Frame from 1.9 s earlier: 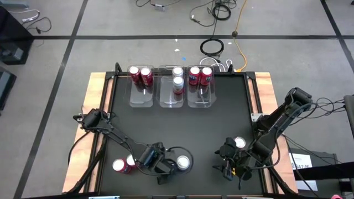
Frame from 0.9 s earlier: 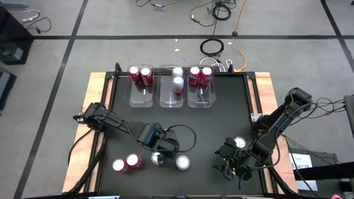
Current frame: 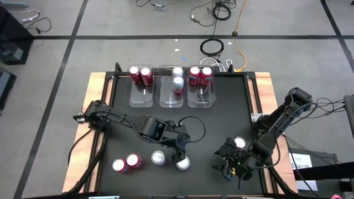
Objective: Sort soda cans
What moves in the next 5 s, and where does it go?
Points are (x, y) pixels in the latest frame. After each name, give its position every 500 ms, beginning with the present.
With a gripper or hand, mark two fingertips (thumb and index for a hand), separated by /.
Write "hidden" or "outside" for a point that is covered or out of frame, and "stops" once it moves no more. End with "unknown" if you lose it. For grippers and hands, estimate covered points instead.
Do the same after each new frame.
robot's left gripper: (181, 138)/(186, 151) (184, 135)/(188, 151) (190, 137)/(195, 152) (172, 141)/(178, 157) (161, 147)/(164, 165) (157, 149)/(155, 167) (153, 151)/(150, 169) (159, 149)/(157, 166) (160, 149)/(159, 165) (159, 152)/(158, 168) (163, 152)/(162, 168)

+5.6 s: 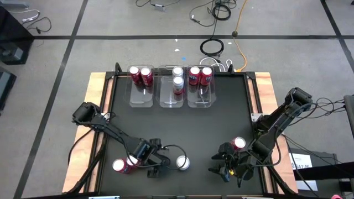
silver soda can: hidden hidden (167, 118) (165, 83) (164, 79) (165, 78) stops
human hand: outside outside outside outside outside (133, 195)/(130, 186) (135, 193)/(132, 184) (136, 193)/(134, 183) (137, 192)/(135, 183) (137, 192)/(137, 183) (138, 192)/(139, 182)
robot's left gripper: (161, 155)/(160, 167) (161, 148)/(162, 160) (164, 107)/(170, 118) (163, 73)/(167, 83) (164, 72)/(166, 81) (167, 73)/(168, 82) stops
robot's right gripper: (208, 170)/(211, 159) (209, 170)/(211, 158) (209, 171)/(211, 158) (208, 169)/(210, 156) (201, 157)/(205, 147) (199, 153)/(204, 144) stops

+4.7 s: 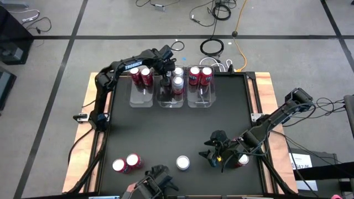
robot's left gripper: (167, 72)/(169, 81) (167, 72)/(169, 82) (166, 68)/(169, 80) (159, 67)/(164, 77) (164, 87)/(170, 101) (177, 133)/(179, 150) (183, 145)/(186, 161) (183, 149)/(186, 166) (182, 153)/(184, 170) stops
robot's right gripper: (199, 153)/(204, 144) (199, 153)/(204, 144) (199, 153)/(204, 144) (200, 157)/(204, 147) (203, 163)/(206, 153) (206, 167)/(208, 156) stops

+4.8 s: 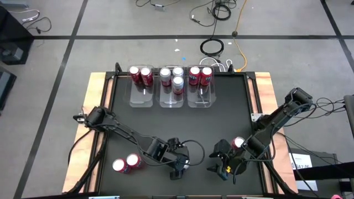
silver soda can: (183, 163) hidden hidden (192, 117) (182, 96) (169, 86) stops
robot's left gripper: (183, 153)/(185, 169) (183, 154)/(185, 170) (184, 155)/(185, 168) (192, 133)/(195, 146) (176, 77)/(182, 88) (167, 80)/(171, 89) (163, 78)/(167, 85) stops
robot's right gripper: (207, 169)/(209, 157) (207, 169)/(209, 157) (207, 169)/(209, 157) (207, 169)/(209, 157) (207, 169)/(209, 157) (202, 157)/(206, 147) (199, 151)/(204, 143) (198, 149)/(203, 141) stops

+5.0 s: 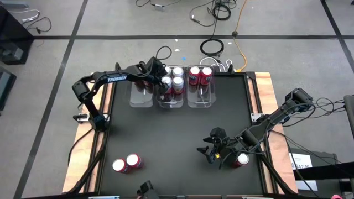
robot's left gripper: (163, 79)/(169, 87) (161, 75)/(167, 84) (151, 83)/(160, 90) (150, 103)/(160, 112) (148, 119)/(155, 131) (144, 123)/(151, 136) (137, 134)/(144, 147) (137, 148)/(143, 163) (133, 153)/(139, 167) (129, 153)/(137, 166) (128, 153)/(136, 166)
robot's right gripper: (197, 149)/(203, 140) (197, 149)/(203, 140) (198, 153)/(203, 143) (201, 158)/(205, 147) stops

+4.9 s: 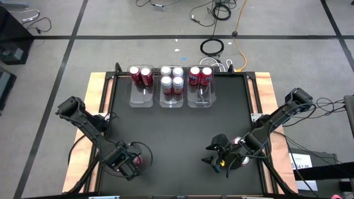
dark red soda can: (135, 161) (136, 160) (144, 154) (161, 137) (180, 120) (187, 119) stops
robot's left gripper: (128, 153)/(135, 166) (132, 155)/(139, 165) (140, 150)/(147, 160) (156, 128)/(162, 138) (176, 113)/(180, 124) (185, 113)/(189, 123) (185, 115)/(190, 125) (185, 117)/(190, 127) (185, 116)/(190, 126) (185, 114)/(190, 125) (183, 117)/(188, 127)

